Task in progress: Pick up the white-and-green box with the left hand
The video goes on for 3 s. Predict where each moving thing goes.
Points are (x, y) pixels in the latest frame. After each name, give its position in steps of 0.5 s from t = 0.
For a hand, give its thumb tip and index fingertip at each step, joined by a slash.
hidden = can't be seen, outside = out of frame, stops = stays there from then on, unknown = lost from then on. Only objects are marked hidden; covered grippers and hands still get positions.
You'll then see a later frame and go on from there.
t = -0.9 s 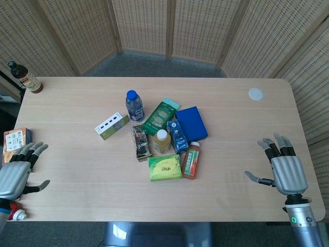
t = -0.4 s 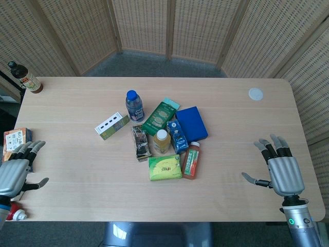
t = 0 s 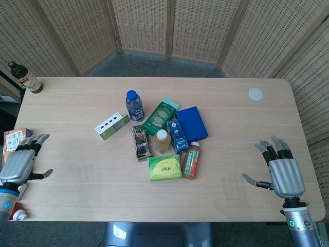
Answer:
white-and-green box: (112, 126) (112, 126) (112, 126) (113, 126) (114, 130) (110, 125) (97, 106)
left robot hand: (52, 170)/(49, 135) (79, 155)/(78, 123) (98, 146)/(98, 115) (114, 142)/(112, 114) (112, 142)/(114, 120) (104, 138)/(109, 115) (90, 125)/(94, 95)
right robot hand: (243, 175)/(255, 144) (254, 177)/(269, 147) (264, 178)/(280, 149) (269, 179)/(286, 150) (270, 179)/(288, 150) (267, 179)/(283, 151) (264, 182)/(279, 153)

